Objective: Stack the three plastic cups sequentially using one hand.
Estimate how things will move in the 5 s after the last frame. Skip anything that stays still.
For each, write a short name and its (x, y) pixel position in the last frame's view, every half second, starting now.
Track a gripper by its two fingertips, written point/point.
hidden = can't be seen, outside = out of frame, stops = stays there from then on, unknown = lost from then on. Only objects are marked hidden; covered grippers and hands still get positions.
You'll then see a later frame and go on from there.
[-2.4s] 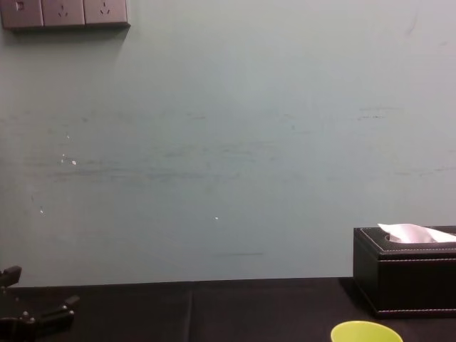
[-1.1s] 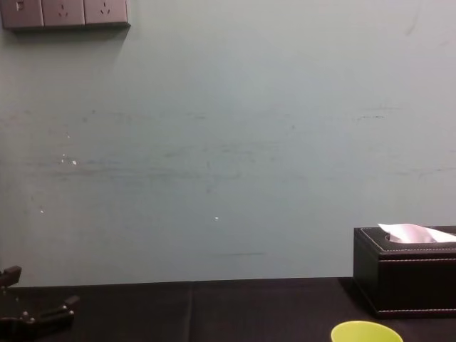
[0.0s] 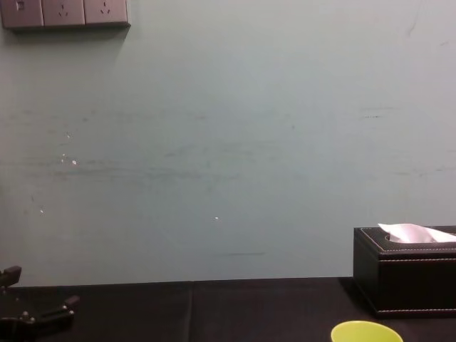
purple plastic cup: hidden hidden hidden hidden hidden hidden hidden (445, 314) (402, 307) (360, 320) (341, 330)
right gripper: outside outside outside outside outside outside outside (432, 319)/(440, 274) (387, 316)/(399, 270) (344, 332)/(356, 284) (323, 340)/(337, 296)

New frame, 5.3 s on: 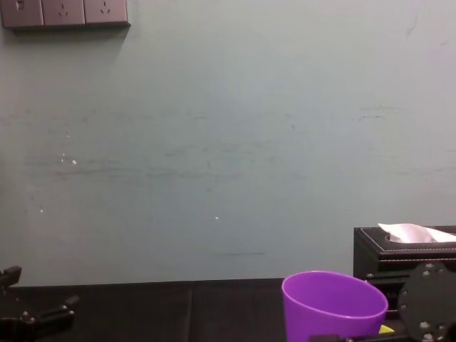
purple plastic cup: (332, 336) (327, 341) (323, 341) (323, 341) hidden hidden hidden hidden hidden hidden hidden
right gripper: (313, 341)/(329, 301) (308, 341)/(323, 307) (304, 341)/(320, 315) (301, 341)/(322, 317) (298, 341)/(326, 314) (300, 341)/(331, 305) (325, 341)/(352, 280) (392, 341)/(410, 287) (446, 341)/(455, 292) outside outside

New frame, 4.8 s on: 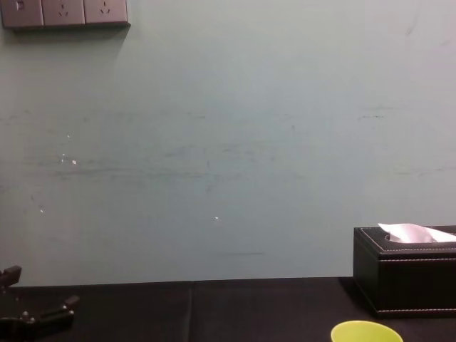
lime green plastic cup: (364, 341) (364, 341) (361, 341) (360, 341) (363, 341) (363, 341) (363, 341) (362, 341) (362, 341) (372, 335) (397, 298)
right gripper: outside outside (366, 341)/(391, 341) (358, 341)/(384, 341) (358, 341)/(384, 341) (355, 341)/(379, 341) (351, 341)/(373, 341) (348, 341)/(364, 341) (348, 341)/(364, 341) (357, 341)/(375, 317) (381, 303)/(399, 270)

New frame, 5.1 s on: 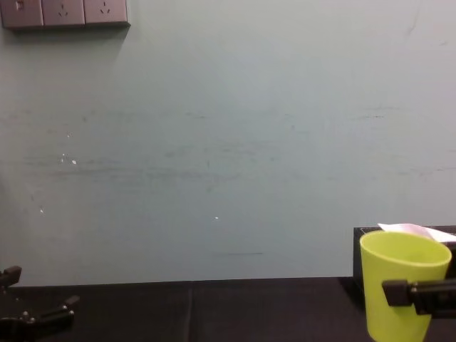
lime green plastic cup: (403, 289) (386, 274) (353, 296) (340, 319) (337, 325) (335, 331) (332, 336) (330, 341) (330, 341) hidden hidden
right gripper: (387, 293)/(405, 260) (371, 279)/(388, 242) (336, 309)/(353, 262) (322, 332)/(339, 284) (320, 337)/(337, 291) (317, 341)/(335, 298) (315, 341)/(333, 306) (313, 341)/(332, 314) (310, 341)/(335, 314) (307, 341)/(341, 310) (306, 341)/(342, 309)

